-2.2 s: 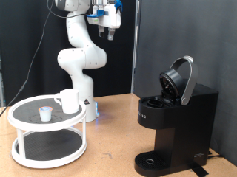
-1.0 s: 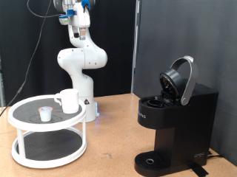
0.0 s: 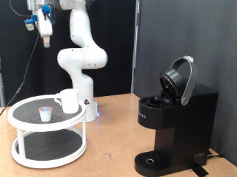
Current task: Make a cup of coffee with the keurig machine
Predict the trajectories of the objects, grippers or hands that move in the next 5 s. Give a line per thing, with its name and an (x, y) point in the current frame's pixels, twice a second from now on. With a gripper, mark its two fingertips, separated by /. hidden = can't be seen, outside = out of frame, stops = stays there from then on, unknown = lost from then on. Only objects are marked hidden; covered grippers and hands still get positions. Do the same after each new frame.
white coffee pod with orange rim: (46, 114) (46, 114) (46, 114) (46, 114) (46, 114) (46, 114) (45, 114) (45, 112) (49, 105) (61, 97) (72, 89)
gripper: (44, 43)/(46, 47) (45, 49)/(47, 53) (47, 69)/(49, 74) (46, 83)/(47, 89) (44, 93)/(46, 99) (44, 103)/(46, 110) (46, 108)/(48, 115) (46, 110)/(47, 114) (46, 97)/(47, 101) (49, 90)/(50, 94) (75, 82)/(76, 85)

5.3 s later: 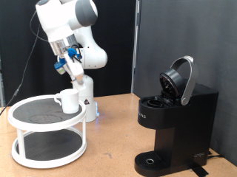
white coffee pod with orange rim: (79, 84) (98, 76) (117, 69) (135, 63) (148, 64) (150, 68) (149, 82) (150, 90) (152, 94) (154, 98) (155, 100)
gripper: (79, 81)/(81, 83) (105, 66)/(108, 68) (114, 61)/(117, 63) (133, 59)/(137, 61) (147, 59)/(152, 61) (147, 64)/(152, 66) (147, 78)/(152, 81) (148, 88)/(152, 91) (149, 94)/(153, 97) (148, 93)/(157, 100) (147, 84)/(157, 90)

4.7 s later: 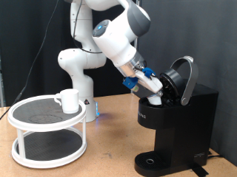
gripper: (149, 89)/(159, 95) (146, 85)/(156, 92) (146, 91)/(156, 98) (140, 86)/(150, 92) (137, 81)/(146, 86) (144, 61)/(153, 62) (150, 45)/(158, 44) (164, 32)/(172, 29) (182, 28)/(192, 26) (197, 33)/(209, 31) (211, 38)/(224, 36)

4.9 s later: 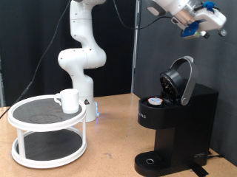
black Keurig lid with silver handle: (178, 81) (178, 81) (178, 81) (178, 81) (177, 81) (173, 81) (168, 84) (165, 88) (163, 93) (162, 96) (162, 96)
gripper: (208, 37)/(221, 35) (214, 40)/(226, 39) (213, 42)/(217, 42) (205, 49)/(205, 49) (194, 54)/(194, 54) (185, 62)/(185, 62) (174, 68)/(174, 68) (162, 67)/(162, 67) (154, 83)/(154, 83) (151, 91)/(151, 91) (152, 91)/(152, 91)

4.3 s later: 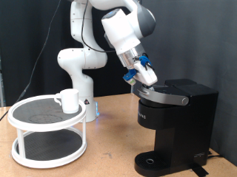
gripper: (151, 91)/(151, 91) (151, 91)/(151, 91) (154, 89)/(154, 89) (155, 87)/(155, 87) (155, 86)/(155, 86) (160, 83)/(160, 83) (163, 79)/(163, 79) (160, 83)/(160, 83) (157, 86)/(157, 86) (157, 87)/(157, 87) (162, 82)/(162, 82)

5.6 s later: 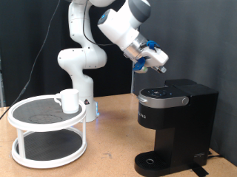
gripper: (163, 72)/(163, 72) (146, 74)/(146, 74) (131, 72)/(131, 72) (114, 74)/(114, 74) (99, 72)/(99, 72) (96, 70)/(96, 70) (86, 70)/(86, 70) (74, 67)/(74, 67) (60, 56)/(60, 56) (50, 60)/(50, 60) (52, 68)/(49, 70)

